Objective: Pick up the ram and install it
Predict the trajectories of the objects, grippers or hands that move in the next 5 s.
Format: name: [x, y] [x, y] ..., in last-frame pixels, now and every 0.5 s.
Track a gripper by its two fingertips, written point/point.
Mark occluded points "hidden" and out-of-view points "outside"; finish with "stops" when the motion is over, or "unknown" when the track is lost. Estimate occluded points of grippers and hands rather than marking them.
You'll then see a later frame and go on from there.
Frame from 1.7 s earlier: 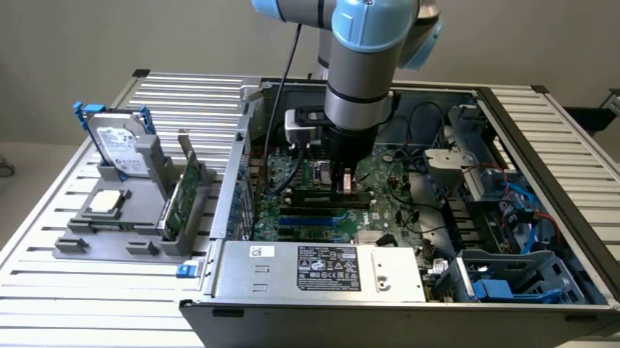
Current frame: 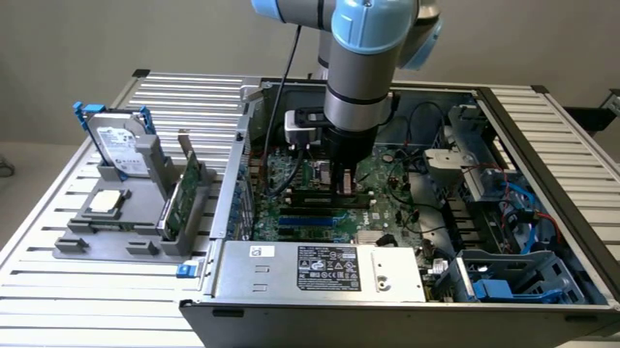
gripper: [335, 192]/[336, 203] [335, 185]/[337, 201] [335, 178]/[337, 194] [336, 178]/[337, 188] [336, 182]/[336, 183] [336, 183]/[336, 183] [336, 183]/[336, 183] [336, 183]/[336, 183] [334, 184]/[334, 184] [333, 186]/[333, 187] [331, 188]/[331, 188]

